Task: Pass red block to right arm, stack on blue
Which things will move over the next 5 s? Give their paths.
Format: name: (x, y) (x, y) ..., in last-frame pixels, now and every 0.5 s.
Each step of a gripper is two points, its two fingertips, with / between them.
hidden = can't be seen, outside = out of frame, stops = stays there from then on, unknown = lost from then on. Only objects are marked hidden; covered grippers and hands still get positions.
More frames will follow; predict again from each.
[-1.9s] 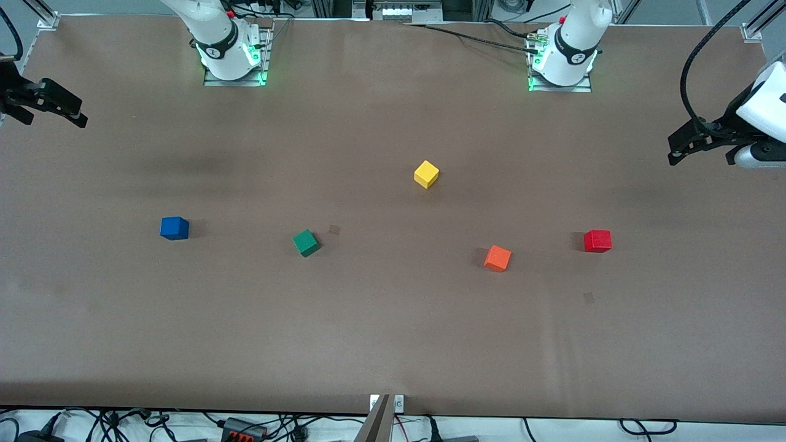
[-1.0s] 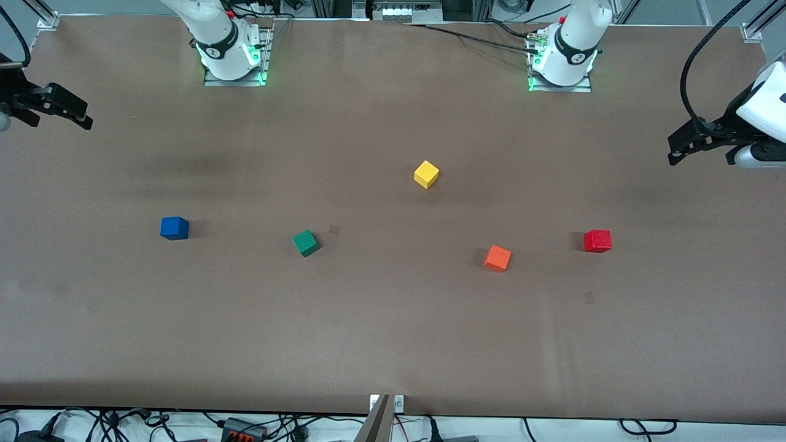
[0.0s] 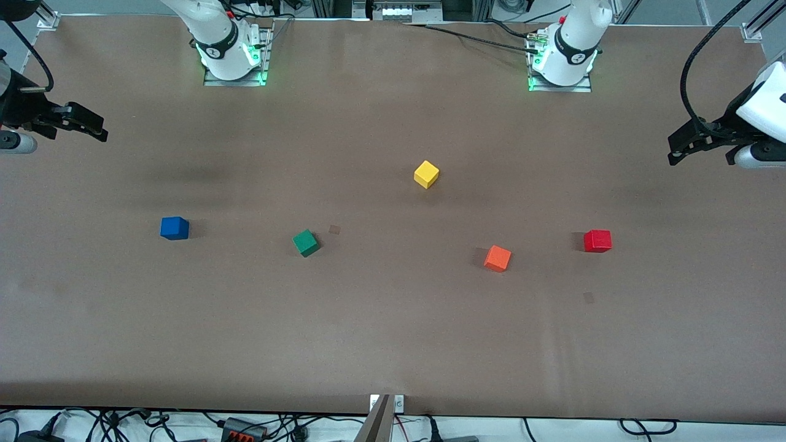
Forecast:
robot's left gripper: (671, 161)/(725, 161) (671, 161)/(725, 161) (671, 161)/(725, 161) (671, 161)/(725, 161) (671, 161)/(725, 161) (671, 161)/(724, 161) (671, 161)/(724, 161) (671, 161)/(724, 161) (640, 177)/(687, 177) (619, 225)/(660, 227) (598, 236)/(634, 239)
robot's right gripper: (57, 135)/(103, 137) (61, 137)/(108, 139) (66, 144)/(112, 144) (69, 170)/(115, 170) (76, 170)/(122, 169) stops

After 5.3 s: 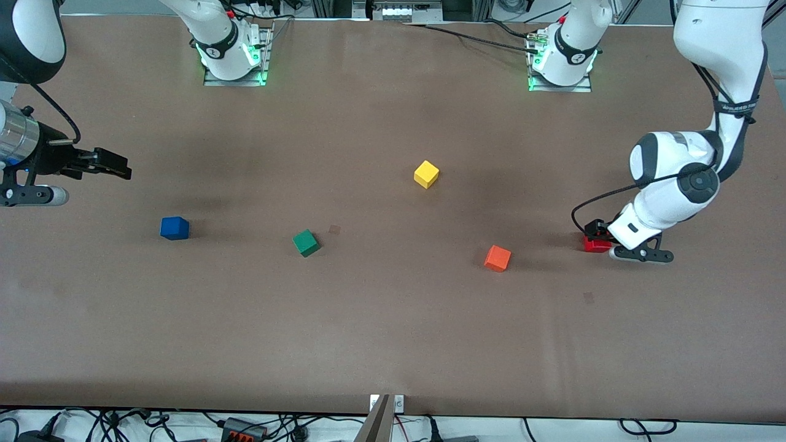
red block: (597, 241) (597, 241) (604, 245) (615, 237) (570, 210) (509, 180) (451, 171) (402, 180) (372, 179) (341, 177) (339, 178)
robot's left gripper: (590, 239)/(624, 242) (585, 241)/(610, 243) (593, 246)/(612, 250) (610, 238)/(631, 243) (562, 207)/(582, 219) (498, 162)/(509, 184) (451, 163)/(451, 192) (395, 165)/(394, 196) (339, 164)/(342, 193) stops
robot's right gripper: (82, 174)/(127, 175) (91, 180)/(134, 180) (111, 183)/(152, 181) (173, 185)/(201, 181) (229, 197)/(240, 194) (253, 198)/(252, 197) (280, 198)/(271, 201) (310, 196)/(299, 202) (327, 197)/(318, 202) (326, 188)/(318, 190) (336, 181)/(330, 182)

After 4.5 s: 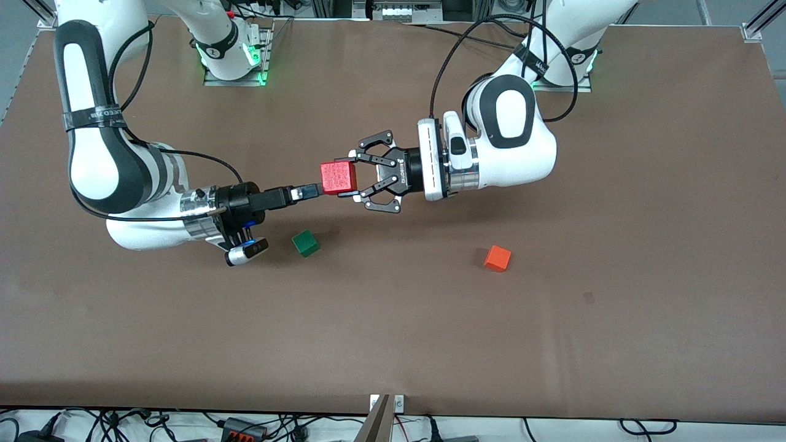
red block: (339, 177) (339, 178) (339, 178) (339, 178) (340, 179) (332, 184) (281, 199) (206, 213) (178, 218) (160, 220) (154, 216)
robot's left gripper: (335, 165)/(338, 194) (335, 166)/(338, 195) (336, 166)/(339, 195) (335, 166)/(338, 195) (351, 163)/(356, 211) (384, 159)/(384, 211) (450, 139)/(436, 188) (486, 115)/(467, 164) (520, 122)/(521, 168) (597, 170)/(625, 206) (660, 174)/(705, 186)
robot's right gripper: (326, 187)/(318, 189) (338, 181)/(332, 182) (342, 179)/(337, 180) (345, 174)/(342, 173) (346, 174)/(344, 173) (338, 178)/(340, 174) (280, 195)/(293, 191) (195, 209)/(215, 204) (159, 218)/(181, 215) (148, 218)/(169, 215) (143, 214)/(164, 211)

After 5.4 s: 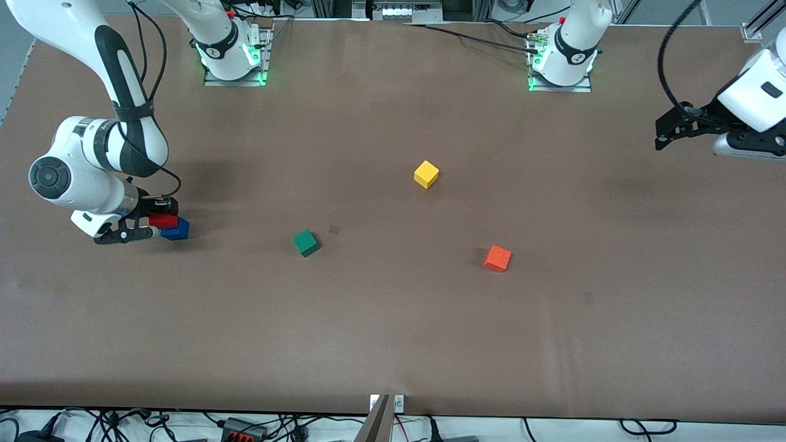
robot's left gripper: (659, 146)/(711, 151) (666, 167)/(720, 170) (676, 171)/(729, 173) (673, 171)/(726, 174) (670, 170)/(723, 174) (669, 170)/(722, 174) stops
robot's right gripper: (153, 214)/(172, 212) (151, 218)/(171, 215) (155, 218)/(174, 215) (148, 221)/(178, 218) (114, 205)/(153, 203) (78, 186)/(122, 185) (53, 182)/(100, 182) (46, 182)/(93, 183) (52, 169)/(98, 171) (52, 160)/(98, 163) (50, 160)/(97, 163)

